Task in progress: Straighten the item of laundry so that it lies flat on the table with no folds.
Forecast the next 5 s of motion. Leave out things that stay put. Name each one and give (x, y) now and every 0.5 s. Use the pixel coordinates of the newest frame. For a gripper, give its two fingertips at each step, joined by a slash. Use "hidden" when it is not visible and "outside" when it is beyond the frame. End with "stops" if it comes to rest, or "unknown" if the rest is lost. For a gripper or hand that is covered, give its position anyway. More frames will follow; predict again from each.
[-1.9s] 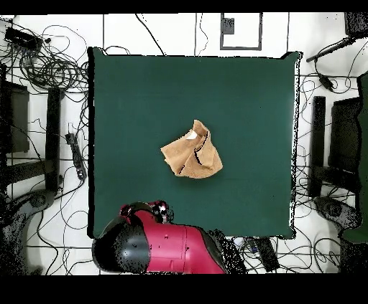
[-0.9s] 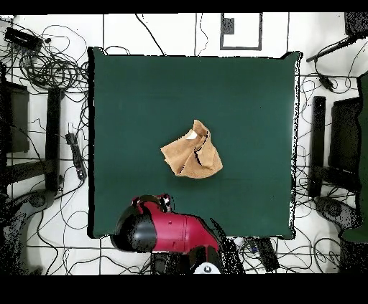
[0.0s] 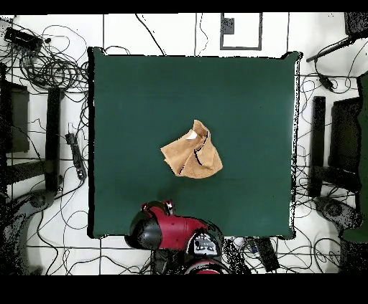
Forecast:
gripper: (156, 203)/(167, 201) (160, 210)/(170, 209) (158, 211)/(169, 210) (155, 211)/(167, 210) (154, 209)/(166, 208) (154, 210)/(166, 208) (154, 209)/(166, 208) (156, 195)/(168, 194) (159, 173)/(171, 173) (165, 156)/(177, 155) (168, 149)/(180, 148)

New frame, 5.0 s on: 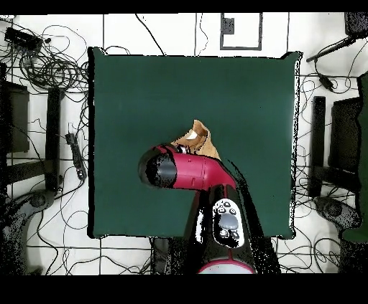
tan towel: (193, 153) (193, 153) (193, 153) (193, 153) (193, 153) (193, 153) (196, 153) (206, 154) (222, 155) (225, 155) (225, 155)
gripper: (168, 149)/(180, 148) (168, 147)/(180, 146) (168, 147)/(180, 146) (170, 153)/(181, 153) (172, 161)/(182, 161) (172, 161)/(182, 161) (173, 160)/(184, 160) (197, 157)/(207, 158) (215, 161)/(225, 162) stops

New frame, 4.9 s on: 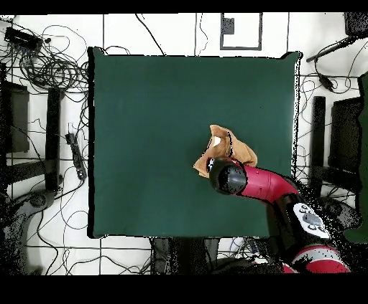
gripper: (213, 161)/(224, 162) (210, 158)/(222, 158) (206, 157)/(217, 157) (207, 157)/(218, 157) (210, 157)/(222, 157) (218, 157)/(230, 158) (220, 156)/(231, 157) (221, 154)/(231, 154) (221, 154)/(232, 154) (223, 153)/(233, 153) (235, 143)/(247, 143)

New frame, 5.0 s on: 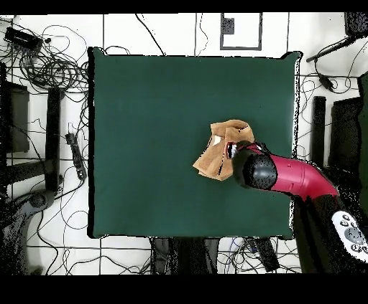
gripper: (235, 143)/(247, 143) (235, 142)/(247, 143) (230, 144)/(242, 144) (229, 143)/(240, 143) (231, 143)/(243, 143) (243, 138)/(254, 139) (247, 132)/(258, 133) (244, 131)/(254, 132) (242, 130)/(253, 130) stops

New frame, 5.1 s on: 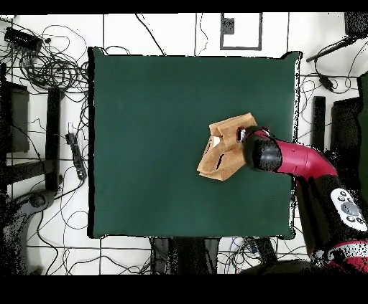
gripper: (243, 127)/(254, 127) (236, 121)/(249, 120) (222, 128)/(234, 126) (212, 133)/(224, 131) (210, 136)/(222, 134) (212, 139)/(223, 138) (213, 140)/(224, 140) (207, 138)/(218, 138) (201, 137)/(212, 136) (202, 140)/(213, 139) (210, 147)/(221, 147)

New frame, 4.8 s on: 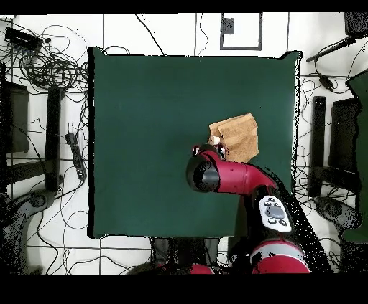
gripper: (205, 144)/(217, 144) (215, 148)/(226, 148) (221, 146)/(233, 147) (226, 145)/(237, 146) (226, 145)/(237, 146) (228, 145)/(239, 146) (227, 145)/(238, 146) (228, 145)/(239, 146) (228, 144)/(239, 145) stops

